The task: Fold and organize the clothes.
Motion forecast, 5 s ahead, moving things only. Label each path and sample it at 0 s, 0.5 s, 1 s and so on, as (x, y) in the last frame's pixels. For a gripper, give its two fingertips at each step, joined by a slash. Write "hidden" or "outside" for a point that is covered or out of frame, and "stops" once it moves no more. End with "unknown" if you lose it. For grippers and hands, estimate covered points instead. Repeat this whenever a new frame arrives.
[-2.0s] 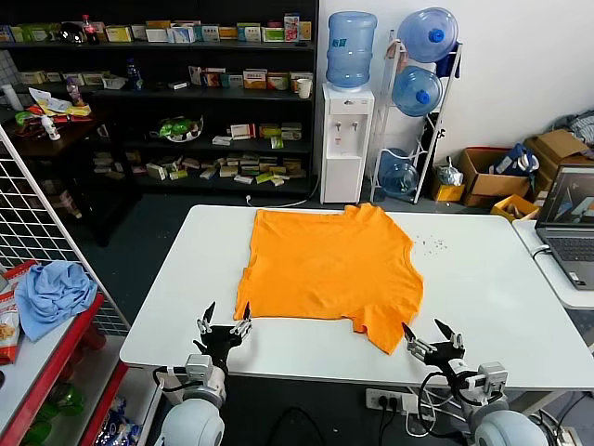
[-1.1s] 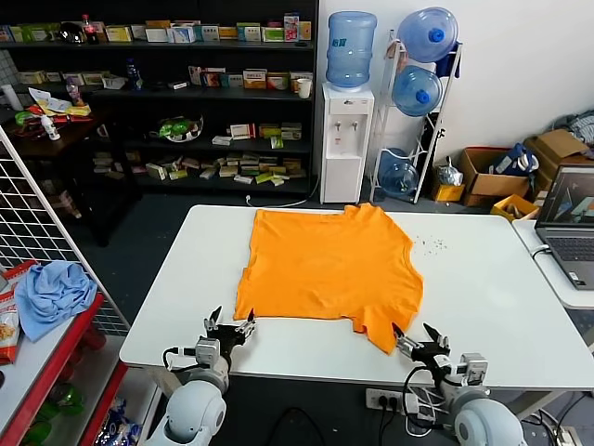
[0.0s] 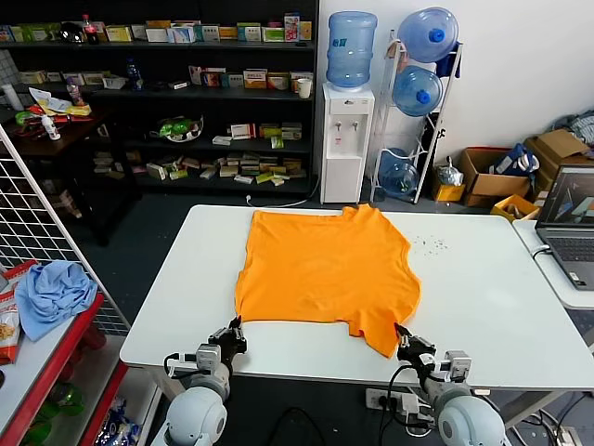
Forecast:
orange T-shirt: (330, 272) (334, 286) (338, 288) (338, 284) (338, 280) (337, 276) (337, 275) (337, 275) (337, 279) (342, 293) (349, 307)
robot's left gripper: (237, 316)/(239, 316) (232, 317)/(234, 317) (238, 320)/(241, 320) (243, 302)/(245, 302) (247, 289)/(249, 289) (239, 291)/(254, 295) (229, 304)/(261, 311) (233, 303)/(251, 306) (239, 311)/(241, 311) (238, 321)/(240, 321) (244, 342)/(246, 343)
robot's right gripper: (399, 327)/(396, 327) (420, 341)/(417, 341) (432, 339)/(429, 339) (431, 305)/(428, 306) (417, 287)/(415, 288) (427, 294)/(408, 298) (446, 315)/(414, 321) (438, 319)/(422, 321) (438, 323)/(436, 324) (453, 337)/(451, 338) (467, 354)/(461, 356)

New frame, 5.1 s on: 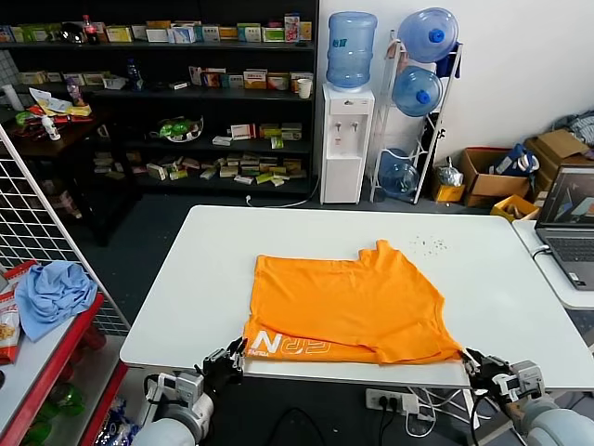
orange T-shirt: (350, 309) (350, 310) (350, 310) (350, 310) (350, 310) (350, 310) (350, 310) (349, 316) (349, 329) (351, 336) (352, 336)
robot's left gripper: (243, 339)/(248, 341) (233, 311)/(257, 318) (242, 269)/(273, 276) (252, 249)/(280, 253) (251, 257)/(278, 260) (260, 262)/(274, 263) (262, 262)/(264, 263) (251, 269)/(253, 269) (253, 298)/(255, 299) (249, 310)/(263, 313) (239, 327)/(268, 329)
robot's right gripper: (471, 351)/(460, 353) (480, 314)/(448, 319) (460, 273)/(429, 276) (435, 253)/(407, 254) (414, 256)/(389, 258) (400, 259)/(390, 260) (399, 255)/(397, 256) (422, 268)/(420, 268) (438, 315)/(435, 315) (449, 332)/(433, 337) (456, 333)/(422, 344)

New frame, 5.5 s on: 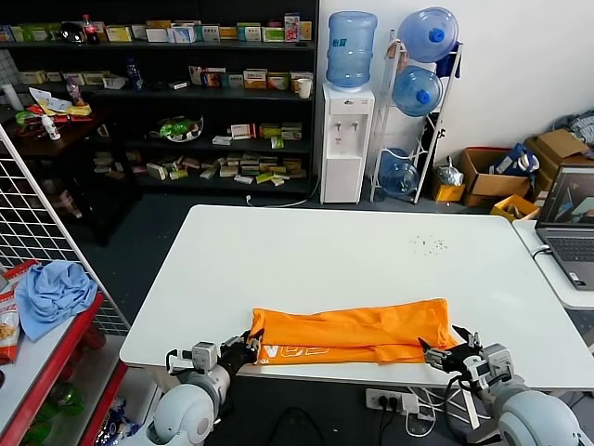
orange T-shirt: (353, 336) (324, 329) (263, 308) (276, 312) (289, 315) (302, 318) (302, 318) (302, 318) (302, 318) (301, 318) (284, 313)
robot's left gripper: (253, 330)/(265, 332) (236, 310)/(238, 310) (177, 280)/(180, 280) (218, 281)/(220, 281) (282, 294)/(284, 294) (323, 300)/(335, 300) (303, 296)/(333, 296) (253, 295)/(283, 302) (239, 301)/(267, 308) (251, 307)/(264, 310) (250, 307)/(253, 307)
robot's right gripper: (455, 330)/(421, 341) (453, 318)/(418, 328) (450, 307)/(414, 317) (457, 302)/(421, 313) (464, 304)/(428, 313) (463, 303)/(426, 312) (464, 304)/(428, 313) (460, 310)/(425, 322) (464, 311)/(429, 323) (463, 307)/(427, 319) (455, 304)/(420, 316)

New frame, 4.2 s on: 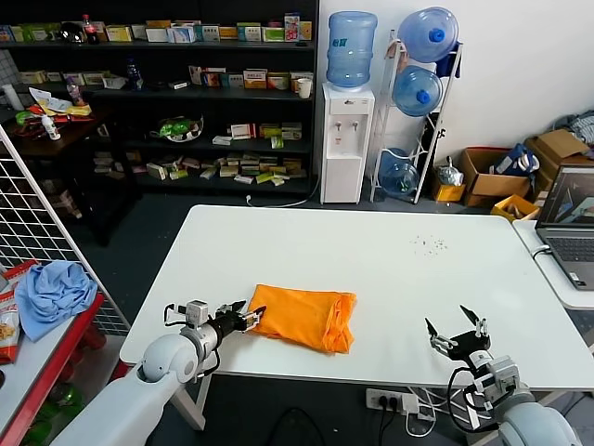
orange T-shirt: (302, 318) (301, 318) (273, 309) (204, 292) (136, 274) (112, 267) (156, 276) (199, 285) (245, 291) (285, 295) (296, 296)
robot's left gripper: (243, 303)/(266, 309) (255, 309)/(262, 310) (236, 303)/(238, 303) (159, 279)/(162, 280) (92, 252)/(95, 254) (80, 240)/(82, 242) (150, 255)/(153, 256) (219, 278)/(222, 279) (283, 289)/(285, 289) (321, 285)/(324, 284) (337, 283)/(359, 279)
robot's right gripper: (464, 309)/(428, 321) (461, 306)/(426, 318) (450, 301)/(415, 314) (434, 295)/(400, 310) (429, 292)/(395, 306) (428, 295)/(394, 309) (432, 302)/(397, 316) (442, 305)/(407, 318) (457, 306)/(421, 318) (467, 306)/(430, 317) (467, 302)/(430, 313)

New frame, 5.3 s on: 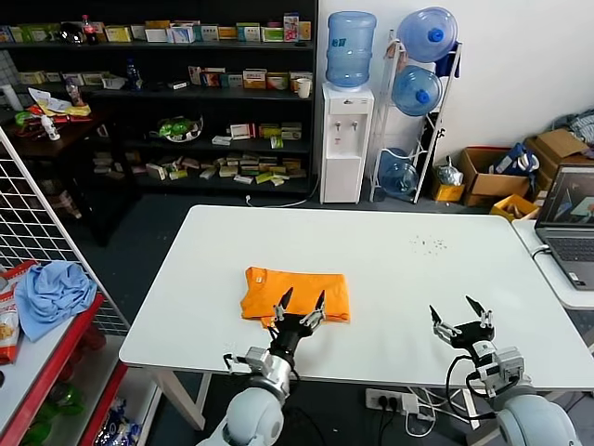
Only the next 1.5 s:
robot's left gripper: (305, 285)/(337, 286) (234, 295)/(268, 303) (208, 288)/(242, 298) (200, 285)/(234, 296)

